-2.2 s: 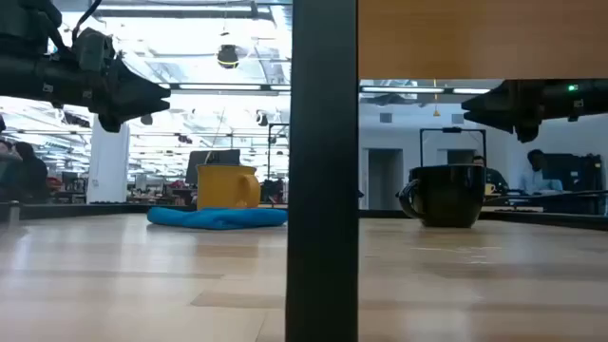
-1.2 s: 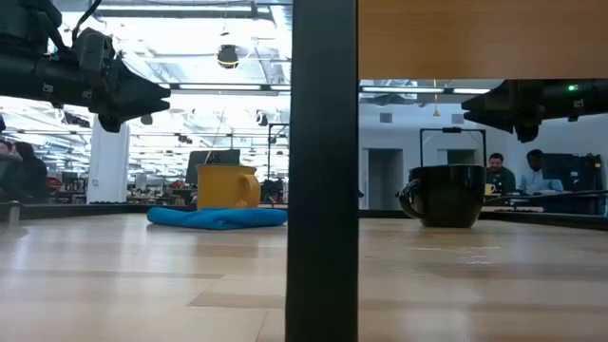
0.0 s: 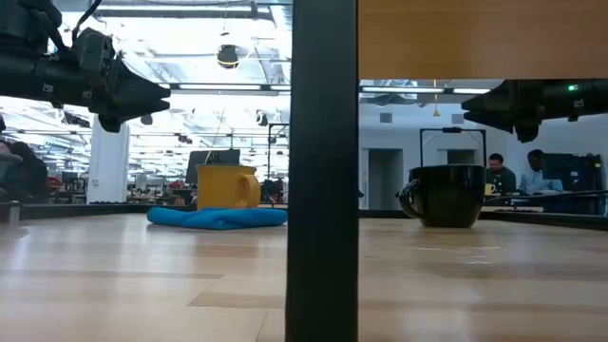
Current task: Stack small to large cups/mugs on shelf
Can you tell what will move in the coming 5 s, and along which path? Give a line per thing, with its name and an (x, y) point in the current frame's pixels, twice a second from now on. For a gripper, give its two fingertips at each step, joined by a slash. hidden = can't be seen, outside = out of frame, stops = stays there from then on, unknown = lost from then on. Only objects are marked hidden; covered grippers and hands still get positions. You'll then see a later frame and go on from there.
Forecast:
robot's right gripper: (458, 105)/(461, 115) (458, 105)/(461, 115) (458, 105)/(461, 115) (458, 104)/(461, 116) (458, 102)/(461, 117) (458, 100)/(460, 117) (459, 87)/(458, 107) (472, 42)/(467, 65) (455, 25)/(452, 51) (422, 57)/(434, 81) (414, 59)/(428, 84)

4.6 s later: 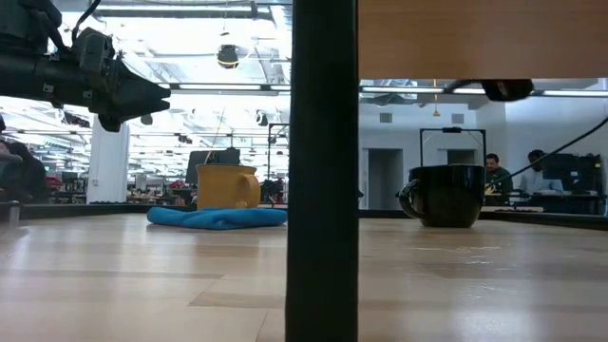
black mug: (443, 196) (443, 196) (443, 196) (443, 196) (443, 196) (443, 196) (443, 196) (443, 196) (440, 196) (437, 188) (435, 181)
robot's right gripper: (426, 70)/(440, 93) (406, 54)/(419, 80) (404, 69)/(417, 93) (450, 115)/(467, 130) (463, 143)/(481, 152) (457, 170)/(471, 174) (452, 178)/(463, 181) (455, 179)/(460, 180) (456, 179)/(457, 179) (458, 179)/(458, 179) (459, 174)/(459, 174)

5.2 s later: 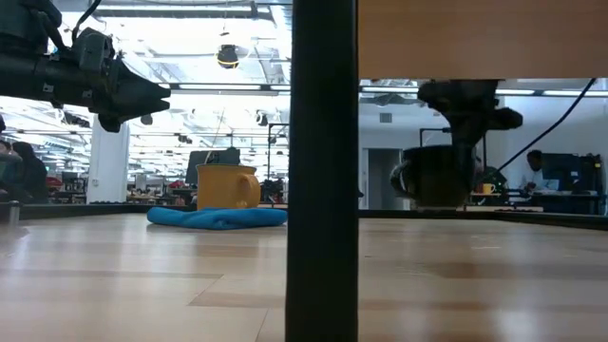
black mug: (434, 178) (444, 122) (454, 66) hidden hidden hidden hidden hidden hidden hidden hidden
robot's right gripper: (450, 158)/(450, 158) (436, 114)/(436, 114) (456, 55)/(456, 55) outside outside outside outside outside outside outside outside

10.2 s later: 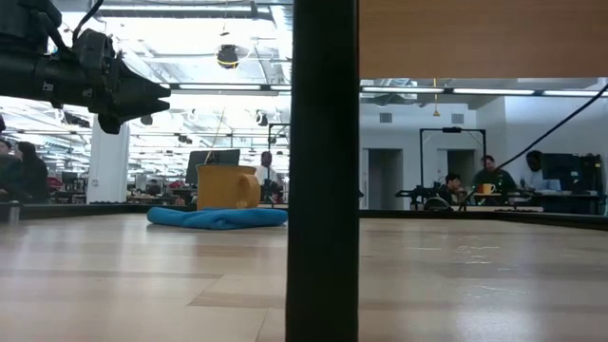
robot's left gripper: (168, 105)/(168, 96) (168, 105)/(168, 96) (168, 105)/(168, 96) (163, 61)/(162, 49) (157, 17)/(151, 5) (144, 35)/(137, 23) (100, 33)/(88, 16) (13, 51)/outside outside outside outside
robot's right gripper: outside (437, 9)/(424, 26) (446, 27)/(434, 42) (444, 28)/(433, 42) (441, 30)/(431, 45) stops

